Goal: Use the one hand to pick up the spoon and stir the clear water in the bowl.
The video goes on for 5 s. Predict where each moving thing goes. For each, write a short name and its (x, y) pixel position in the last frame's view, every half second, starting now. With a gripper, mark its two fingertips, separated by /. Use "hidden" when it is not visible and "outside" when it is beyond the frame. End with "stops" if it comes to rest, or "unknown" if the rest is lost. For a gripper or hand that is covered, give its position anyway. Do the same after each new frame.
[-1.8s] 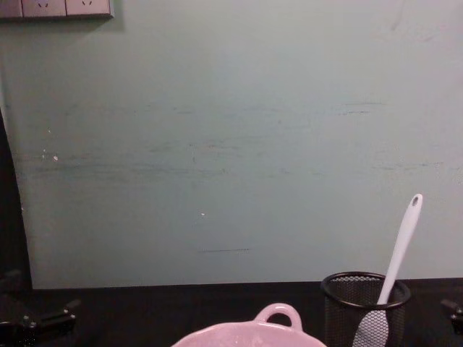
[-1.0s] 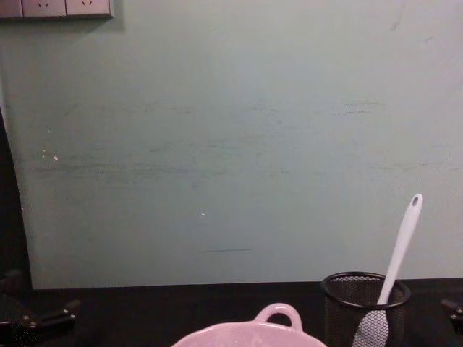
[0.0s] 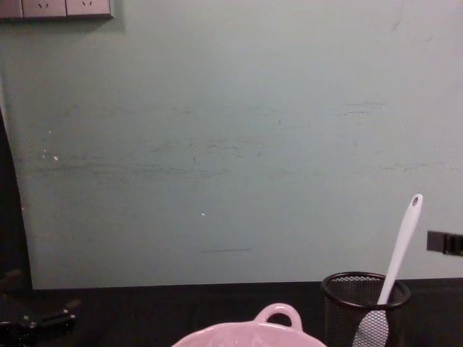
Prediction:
white silicone spatula spoon: (389, 281) (389, 281) (387, 280) (384, 280) (384, 280) (384, 280) (384, 280) (382, 279) (385, 269) (396, 225) (365, 187)
robot's right gripper: (432, 240)/outside (401, 214)/(441, 235) (372, 213)/(413, 231) (373, 218)/(414, 236) (369, 216)/(410, 235) (366, 218)/(407, 236) (372, 221)/(400, 233) (384, 225)/(393, 229) (388, 219)/(394, 221) (400, 168)/(406, 169) (388, 91)/(394, 93)

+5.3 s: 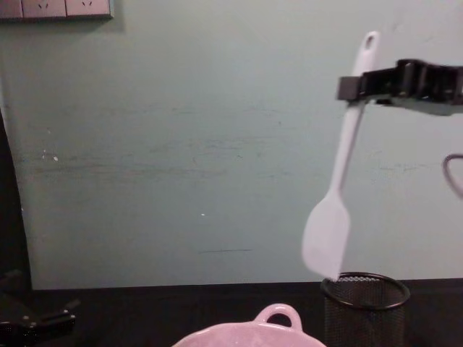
white silicone spatula spoon: (340, 166) (272, 240) (255, 299) (237, 328) (209, 320) (215, 302) (246, 297) (245, 314) (216, 315) (217, 290) (251, 283)
robot's right gripper: (339, 92)/(345, 94) (264, 168)/(270, 167) (241, 231)/(246, 226) (221, 262)/(226, 257) (190, 253)/(196, 250) (201, 237)/(207, 233) (236, 228)/(242, 225) (236, 251)/(242, 247) (192, 251)/(198, 247) (206, 221)/(212, 218) (244, 217)/(250, 213)

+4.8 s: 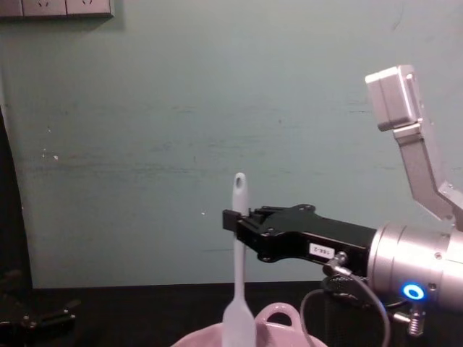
white silicone spatula spoon: (239, 279) (268, 288) (240, 306) (211, 311) (223, 300) (248, 297) (243, 319) (222, 322) (218, 299) (249, 285) (262, 305)
robot's right gripper: (229, 217)/(235, 213) (256, 225)/(261, 221) (240, 239)/(245, 235) (196, 243)/(202, 239) (208, 238)/(214, 234) (238, 234)/(244, 229) (240, 247)/(246, 242) (203, 252)/(209, 248) (203, 236)/(210, 233) (235, 224)/(241, 220) (247, 241)/(253, 237)

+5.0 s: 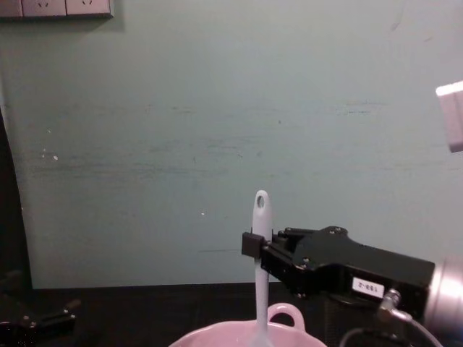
white silicone spatula spoon: (262, 305) (225, 329) (224, 306) (235, 289) (246, 304) (249, 307) (263, 264) (280, 224) (311, 196) (350, 177) (374, 199)
robot's right gripper: (247, 241)/(253, 237) (211, 254)/(218, 249) (195, 239)/(201, 236) (222, 225)/(228, 222) (239, 235)/(245, 232) (225, 243)/(231, 240) (247, 184)/(253, 182) (277, 150)/(283, 151) (315, 121)/(321, 124) (360, 108)/(366, 111) (383, 136)/(389, 139)

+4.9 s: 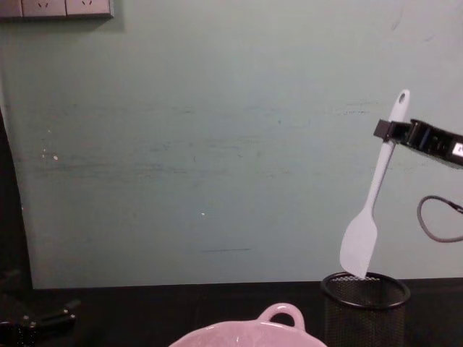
white silicone spatula spoon: (373, 192) (376, 230) (383, 258) (387, 271) (388, 276) (390, 277) (391, 280) stops
robot's right gripper: (382, 128)/(387, 131) (383, 172)/(389, 174) (396, 195)/(401, 198) (398, 211)/(404, 214) (397, 220)/(403, 222) (397, 219)/(403, 222) (398, 223)/(403, 226) (394, 228)/(400, 231) (391, 227)/(401, 231) (380, 222)/(408, 234) (393, 218)/(437, 231)

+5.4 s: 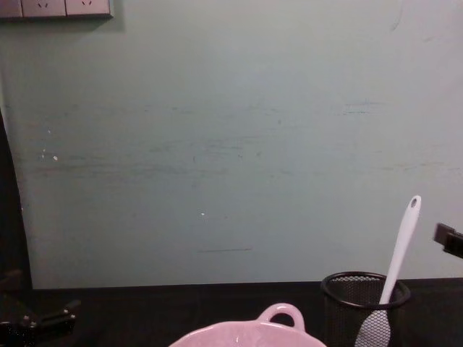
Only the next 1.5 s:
robot's right gripper: (439, 231)/outside outside stops

